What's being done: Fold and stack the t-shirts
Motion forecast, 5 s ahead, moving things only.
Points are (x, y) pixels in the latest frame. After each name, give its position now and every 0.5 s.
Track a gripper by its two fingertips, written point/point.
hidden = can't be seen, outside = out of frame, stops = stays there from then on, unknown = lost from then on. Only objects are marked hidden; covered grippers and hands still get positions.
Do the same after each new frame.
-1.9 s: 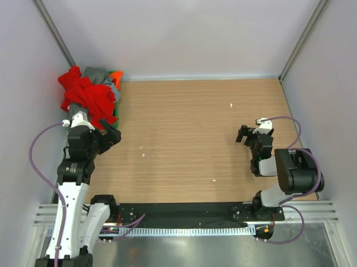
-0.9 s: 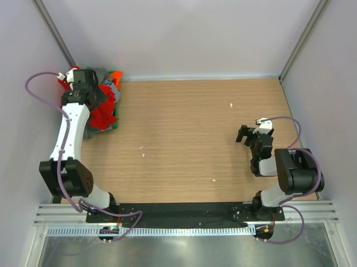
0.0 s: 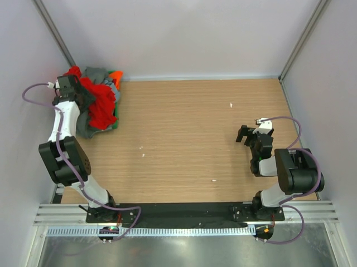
red t-shirt: (90, 97) (92, 97) (129, 97) (167, 125) (177, 137) stops
robot's left gripper: (84, 109)/(93, 100) (90, 100)/(90, 100) (130, 57)/(130, 57) (154, 123)/(174, 120) (143, 151)/(163, 150) (150, 164)/(170, 167) (166, 172)/(185, 176) (133, 171)/(153, 171) (118, 171)/(139, 170) stops
robot's right gripper: (240, 130)/(258, 131) (240, 130)/(258, 131) (240, 130)/(258, 132) (240, 130)/(258, 132) (240, 130)/(258, 132) (247, 93)/(266, 100) (228, 133)/(240, 137) (214, 140)/(227, 142) (208, 135)/(219, 135) (211, 135)/(211, 135) (206, 129)/(221, 127)

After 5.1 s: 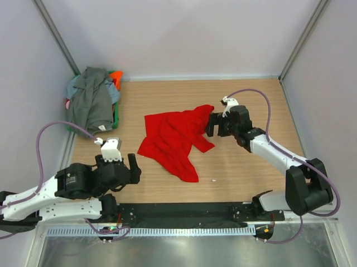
red t-shirt: (177, 139) (177, 139) (177, 139) (177, 139) (178, 139) (178, 139) (179, 138) (183, 139) (207, 162) (235, 170) (190, 147)
robot's left gripper: (120, 170)/(141, 170) (119, 170)/(139, 170) (119, 170)/(138, 170) (119, 170)/(138, 170) (150, 171)/(170, 175) (191, 174)/(205, 179) (197, 178)/(197, 178) (177, 161)/(177, 161) (118, 119)/(118, 119) (127, 115)/(127, 115) (130, 75)/(132, 75)
robot's right gripper: (205, 129)/(222, 127) (205, 138)/(217, 137) (207, 145)/(217, 144) (207, 145)/(208, 145) (211, 141)/(211, 141) (219, 152)/(219, 152) (221, 153)/(221, 153) (225, 131)/(225, 131) (318, 128)/(318, 128) (354, 108)/(354, 108) (225, 62)/(238, 65)

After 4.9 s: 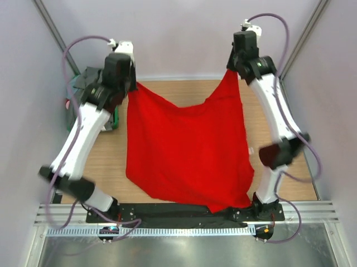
red t-shirt: (190, 147) (193, 143) (195, 139) (196, 140) (198, 141) stops
robot's left gripper: (130, 80)/(130, 80) (134, 108)/(153, 104) (133, 149)/(151, 143) (136, 165)/(152, 159) (141, 176)/(157, 169) (129, 164)/(148, 158) (106, 161)/(125, 158) (102, 160)/(122, 156) stops
robot's right gripper: (234, 63)/(235, 64) (221, 89)/(239, 93) (223, 119)/(240, 125) (217, 141)/(232, 150) (221, 140)/(235, 150) (231, 131)/(246, 142) (223, 94)/(232, 101) (222, 88)/(229, 92) (224, 91)/(230, 95) (224, 91)/(228, 94) (224, 92)/(224, 92)

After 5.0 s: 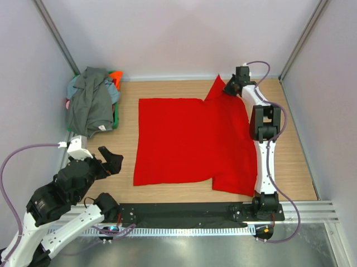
red t-shirt: (198, 142) (197, 142) (197, 142) (197, 142) (197, 142) (197, 142) (197, 142) (197, 141) (194, 140) (193, 139) (190, 136)
robot's left gripper: (102, 160)/(122, 155) (102, 160)/(121, 155) (103, 159)/(123, 154) (107, 159)/(128, 154) (126, 178)/(144, 172) (131, 189)/(145, 182) (134, 186)/(146, 180) (140, 174)/(140, 174) (131, 168)/(131, 168) (133, 170)/(133, 170) (134, 172)/(134, 171)
robot's right gripper: (222, 91)/(222, 91) (186, 73)/(196, 79) (204, 86)/(216, 93) (218, 139)/(233, 146) (206, 191)/(224, 192) (209, 182)/(226, 187) (218, 180)/(233, 187) (221, 187)/(238, 193) (220, 190)/(237, 196) (221, 190)/(221, 190) (219, 155)/(238, 163)

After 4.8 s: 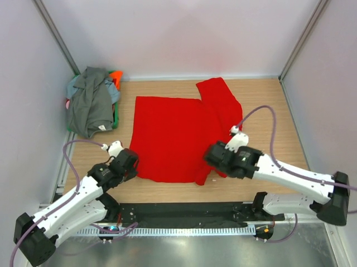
robot's left gripper: (133, 171)/(133, 171) (135, 172)/(135, 172) (136, 172)/(136, 172) (136, 173)/(136, 173) (136, 173)/(136, 173) (137, 173)/(137, 173) (138, 174)/(138, 174) stops
robot's right gripper: (212, 160)/(226, 166) (211, 176)/(225, 179) (201, 179)/(214, 180) (199, 176)/(202, 176) (209, 189)/(209, 189) (198, 204)/(216, 203) (223, 197)/(230, 198) (220, 191)/(233, 194) (218, 189)/(220, 189) (211, 178)/(229, 181) (218, 195)/(230, 196)

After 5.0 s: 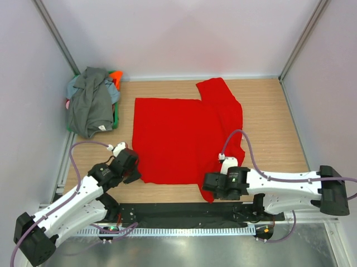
red t-shirt: (190, 139) (190, 139) (190, 139) (191, 140) (191, 139) (191, 137) (192, 136) (192, 135) (192, 135) (192, 135) (192, 131)
robot's left gripper: (139, 175)/(139, 175) (140, 175)/(140, 175) (140, 175)/(140, 175) (136, 170)/(137, 170) (132, 168)/(132, 168) (130, 159)/(130, 159) (128, 158)/(129, 158) (129, 150)/(130, 149) (120, 149)/(135, 144) (125, 170)/(138, 162) (133, 157)/(134, 157)
robot's right gripper: (218, 195)/(230, 196) (206, 192)/(219, 194) (209, 192)/(209, 192) (225, 185)/(226, 185) (233, 174)/(234, 174) (229, 162)/(229, 162) (231, 161)/(232, 161) (226, 142)/(232, 144) (227, 136)/(246, 142) (225, 164)/(242, 173) (237, 162)/(237, 162)

